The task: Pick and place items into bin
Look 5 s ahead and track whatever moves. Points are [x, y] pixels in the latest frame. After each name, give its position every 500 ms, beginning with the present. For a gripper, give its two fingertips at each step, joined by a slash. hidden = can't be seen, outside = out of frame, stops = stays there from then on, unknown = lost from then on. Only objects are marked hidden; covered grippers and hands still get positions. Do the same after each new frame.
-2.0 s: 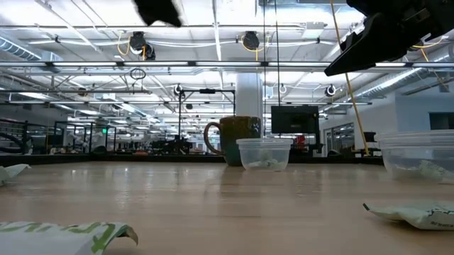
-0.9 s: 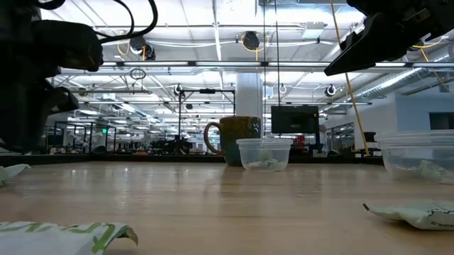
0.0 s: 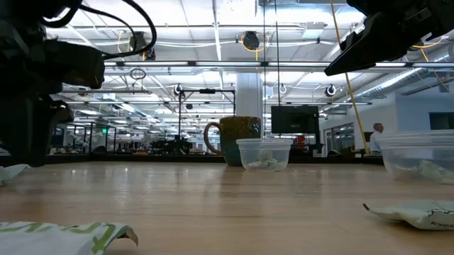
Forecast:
white packet with black print: [419, 215] [419, 215] [419, 215] [420, 215] [435, 202] [441, 205] [440, 209] [440, 213] [419, 184] [399, 111] [416, 135]
robot's left gripper: [39, 165]/[22, 157] [59, 159]/[41, 150] [94, 144]/[79, 134] [108, 135]/[91, 125] [109, 135]/[93, 125] [109, 135]/[93, 125] [109, 134]/[93, 125] [110, 134]/[94, 125] [111, 134]/[93, 126] [113, 133]/[97, 125] [117, 132]/[102, 126]
robot's right gripper: [333, 69]/[328, 72] [343, 51]/[320, 64] [444, 117]/[375, 135] outside/[393, 213] [416, 218]/[414, 217] [431, 214]/[411, 212] outside/[400, 170] outside/[406, 231] [415, 217]/[411, 216] [384, 88]/[383, 88] [428, 140]/[425, 139]

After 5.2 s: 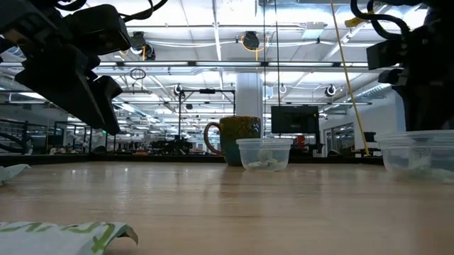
green and white wrapper: [62, 239] [62, 239] [62, 239] [62, 239] [62, 239] [62, 239] [61, 238] [55, 236] [49, 235] [46, 224] [128, 119]
robot's left gripper: [117, 132]/[102, 125] [125, 124]/[110, 115] [105, 76]/[67, 44] [87, 90]/outside [77, 101]/[40, 93] [89, 92]/[64, 86] [101, 91]/[83, 85] [115, 78]/[101, 66] [111, 71]/[97, 54] [97, 66]/[77, 46] [87, 63]/[65, 40]
robot's right gripper: [423, 143]/[417, 141] [371, 98]/[360, 100] [330, 34]/[315, 41] [326, 39]/[312, 45] outside outside/[136, 35] [121, 42]/[92, 81] [117, 87]/[86, 93] [33, 235]/[37, 192] outside/[94, 239] [124, 166]/[124, 165]

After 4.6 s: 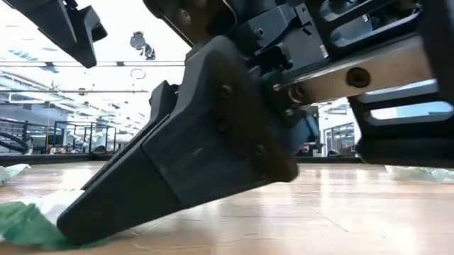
green and white wrapper: [46, 221] [149, 94] [383, 34] [427, 113] [436, 145] [434, 156] [433, 161] stops
robot's left gripper: [94, 65]/[73, 45] [88, 63]/[66, 40] [91, 60]/[71, 36] [103, 51]/[83, 26] [117, 57]/[101, 36] [57, 106]/[41, 92] [17, 163]/outside [26, 179]/[10, 174] [20, 182]/[6, 181] [16, 151]/[9, 145] outside
robot's right gripper: [94, 251]/[94, 237] [159, 110]/[159, 110] [391, 37]/[390, 37] [443, 133]/[443, 133] [429, 122]/[421, 124] [392, 90]/[383, 98] [374, 58]/[363, 69] [374, 58]/[363, 69] [378, 89]/[366, 99] [360, 41]/[346, 54] [358, 42]/[344, 54]

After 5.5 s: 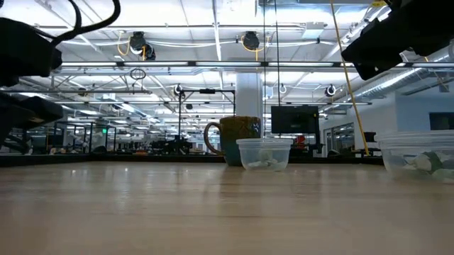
crumpled pale green wrapper: hidden [62, 156] [158, 115] [248, 106] [265, 142] [264, 157] stops
robot's left gripper: outside outside [177, 113]/[177, 113] [254, 103]/[254, 103] [272, 116]/[275, 116] [263, 81]/[268, 80] [192, 47]/[195, 41] [111, 34]/[112, 26] [115, 63]/[114, 54] [111, 62]/[106, 54] [112, 56]/[108, 49]
robot's right gripper: [359, 42]/[345, 55] [359, 42]/[345, 55] [339, 50]/[329, 61] [334, 63]/[326, 72] [335, 67]/[327, 76] [332, 56]/[324, 66] [348, 15]/[340, 27] [373, 36]/[364, 47] [375, 55]/[366, 65] [370, 67]/[362, 75] [361, 74]/[356, 80]

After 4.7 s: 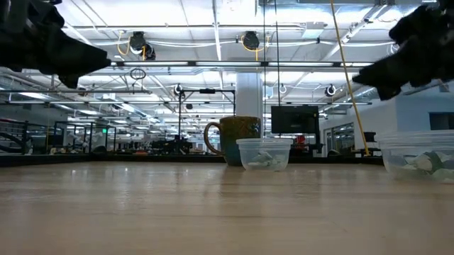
robot's right gripper: [365, 74]/[359, 81] [361, 83]/[356, 89] [364, 95]/[358, 99] stops

